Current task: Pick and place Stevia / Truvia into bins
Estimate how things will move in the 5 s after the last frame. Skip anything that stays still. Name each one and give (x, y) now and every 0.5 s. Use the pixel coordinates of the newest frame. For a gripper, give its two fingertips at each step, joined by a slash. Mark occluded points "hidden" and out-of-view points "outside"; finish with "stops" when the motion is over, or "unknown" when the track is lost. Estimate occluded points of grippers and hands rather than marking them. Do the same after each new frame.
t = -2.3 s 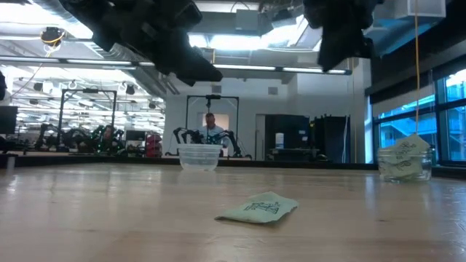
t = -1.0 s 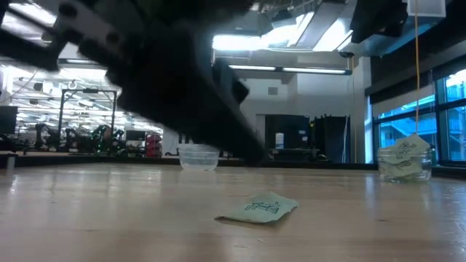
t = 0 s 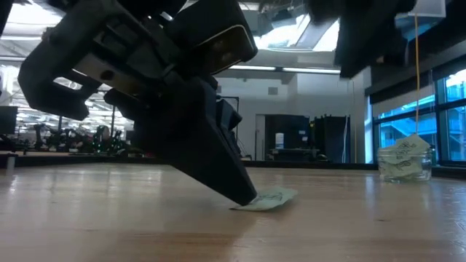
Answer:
light green sweetener packet: (267, 199) (267, 198) (267, 198) (267, 198) (267, 198) (269, 196) (273, 193) (277, 191) (280, 189) stops
robot's left gripper: (250, 198)/(250, 198) (251, 198)/(251, 198) (251, 198)/(251, 198) (251, 198)/(251, 198) (250, 200)/(250, 200) (250, 199)/(250, 199) (259, 195)/(259, 195) (261, 194)/(261, 194) (264, 192)/(264, 192) stops
robot's right gripper: (341, 64)/(345, 77) (315, 121)/(322, 131) (314, 157)/(322, 164) (298, 141)/(311, 159) (292, 142)/(312, 167) (288, 160)/(310, 192) (287, 162)/(308, 193) (272, 160)/(293, 188) (271, 153)/(290, 184) (274, 159)/(286, 178) (297, 179)/(303, 190)

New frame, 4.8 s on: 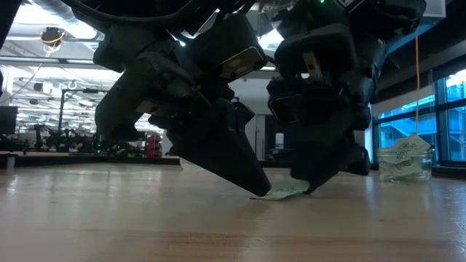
light green sweetener packet: (282, 189) (282, 189) (304, 145) (325, 100) (384, 87) (406, 122) (407, 145) (404, 148) (401, 150) (400, 153) (400, 155)
robot's left gripper: (265, 192)/(265, 192) (265, 192)/(265, 192) (265, 185)/(263, 187) (254, 101)/(254, 98) (259, 90)/(260, 87) (260, 93)/(261, 90) (260, 93)/(262, 90) (260, 93)/(262, 90) (257, 97)/(258, 94) (256, 99)/(256, 96) (225, 61)/(225, 57)
robot's right gripper: (293, 176)/(300, 189) (300, 185)/(302, 188) (300, 186)/(300, 187) (323, 119)/(323, 119) (396, 71)/(396, 71) (419, 109)/(419, 109) (420, 131)/(420, 131) (416, 136)/(416, 136) (405, 136)/(405, 136) (405, 136)/(408, 136) (384, 85)/(388, 90)

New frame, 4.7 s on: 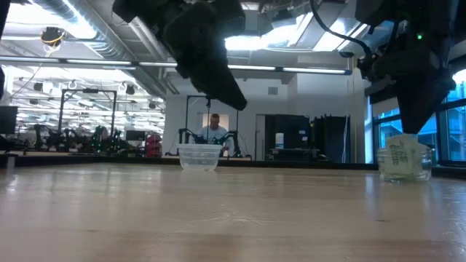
robot's left gripper: (245, 106)/(245, 104) (203, 32)/(203, 27) (148, 21)/(147, 15) (121, 24)/(120, 18) (124, 43)/(123, 38) (131, 66)/(130, 61) (131, 75)/(131, 72) stops
robot's right gripper: (406, 135)/(410, 136) (351, 47)/(354, 56) (335, 16)/(334, 29) (360, 7)/(355, 21) outside/(375, 12) (382, 11)/(374, 25) (368, 40)/(362, 52) (364, 55)/(359, 66) stops

